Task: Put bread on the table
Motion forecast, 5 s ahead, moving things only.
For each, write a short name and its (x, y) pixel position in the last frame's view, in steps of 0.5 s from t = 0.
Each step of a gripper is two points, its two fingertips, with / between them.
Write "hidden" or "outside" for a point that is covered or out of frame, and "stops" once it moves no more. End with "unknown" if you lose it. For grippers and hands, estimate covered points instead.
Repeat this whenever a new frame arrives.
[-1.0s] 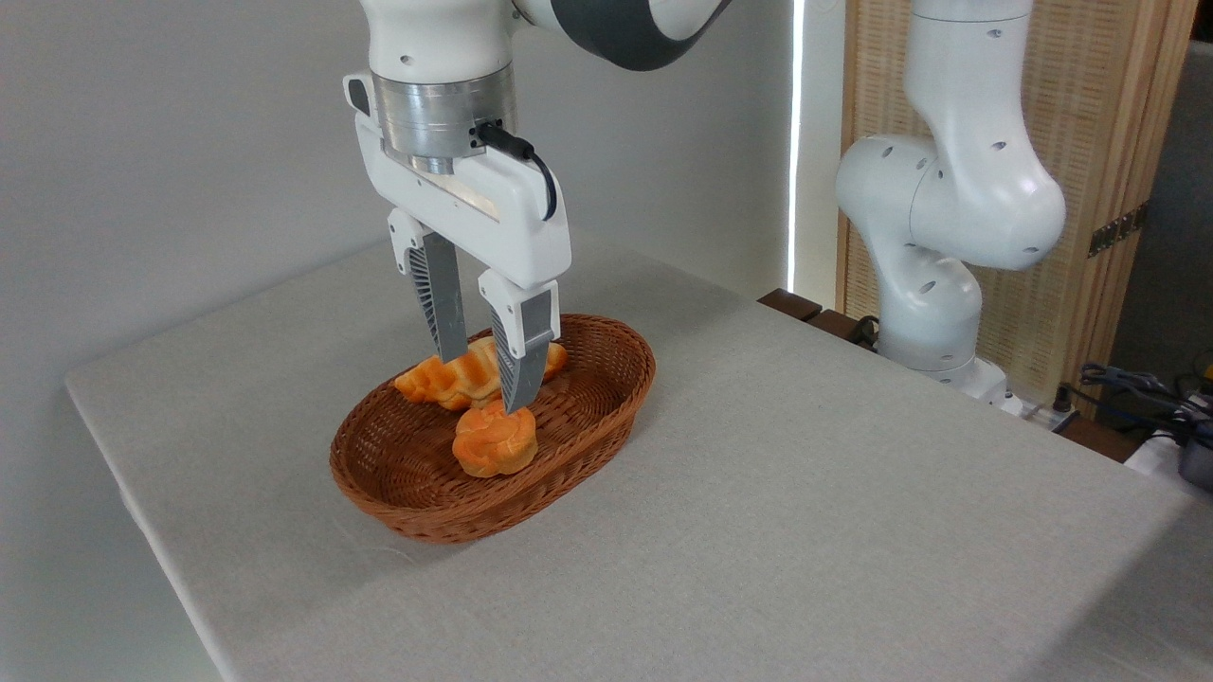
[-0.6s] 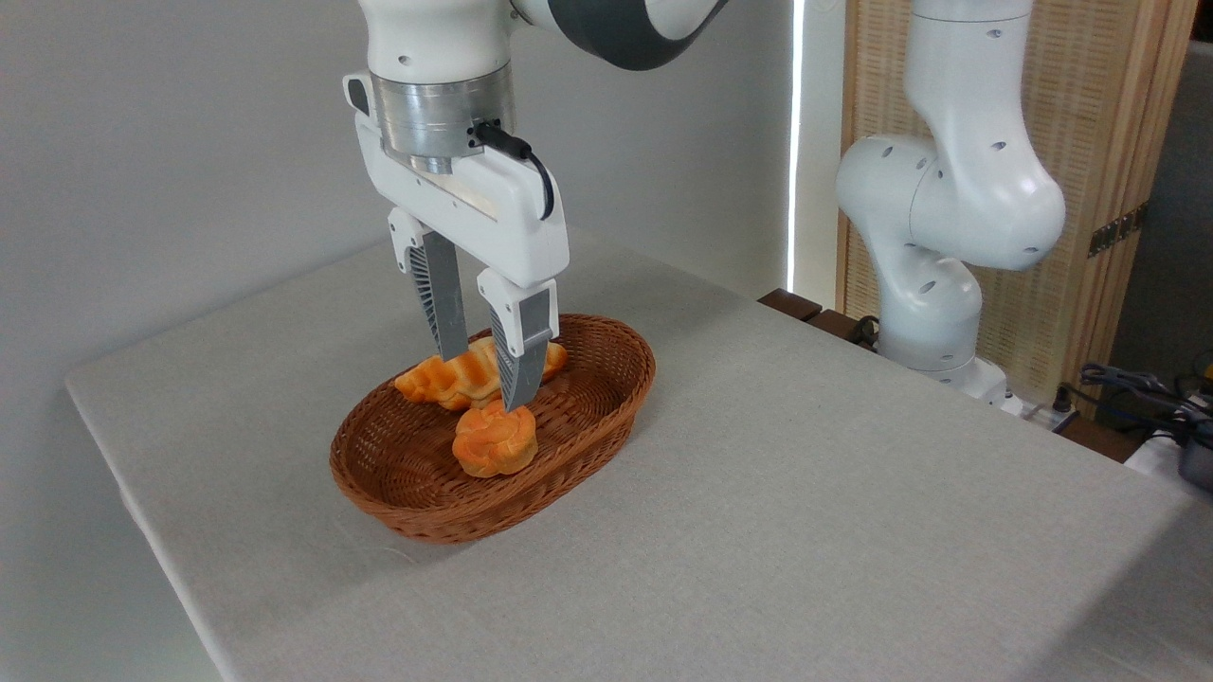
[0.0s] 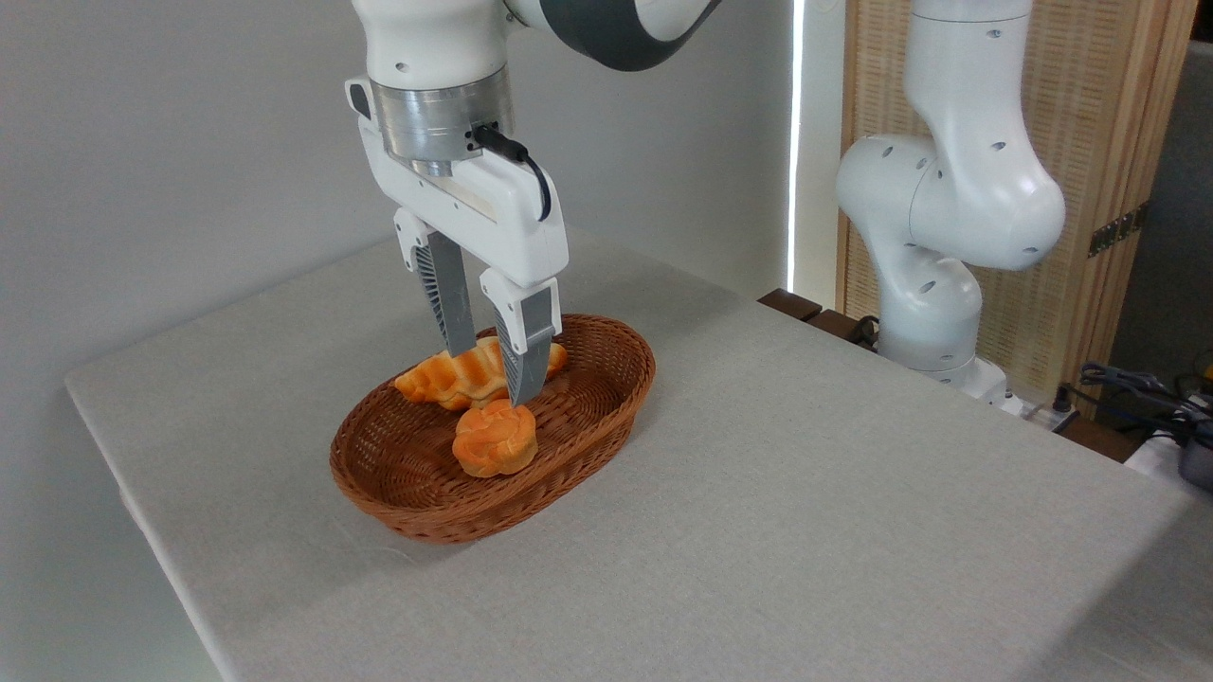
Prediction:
robot gripper: (461, 354)/(521, 405) (459, 354)/(517, 405) (468, 360)/(529, 409) (472, 352)/(523, 404) (475, 344)/(518, 395) (480, 343)/(514, 391) (489, 354)/(519, 402) (487, 368)/(516, 413) (478, 366)/(504, 411) (474, 364)/(497, 407) (476, 368)/(491, 396)

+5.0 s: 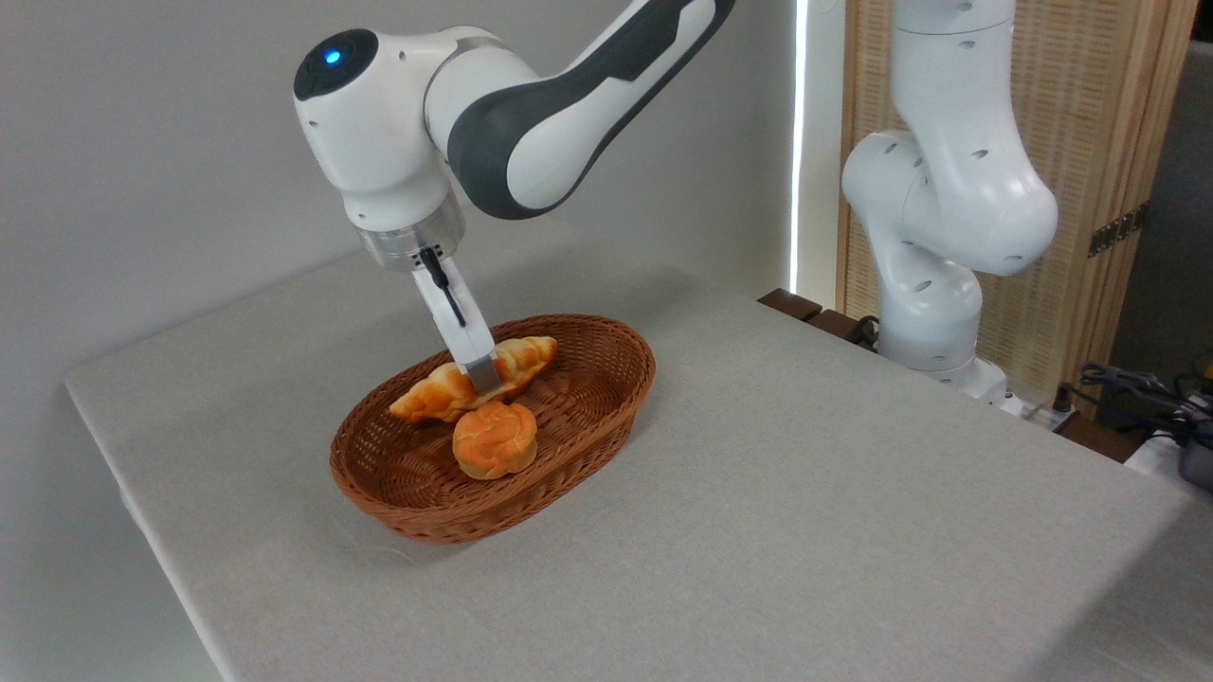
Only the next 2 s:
golden croissant: (472, 381) (478, 373) (532, 435) (587, 496) (631, 546)
robot gripper: (476, 368)/(491, 396) (479, 354)/(504, 381) (495, 370)/(534, 406) (511, 385)/(564, 431) (523, 398)/(588, 451)

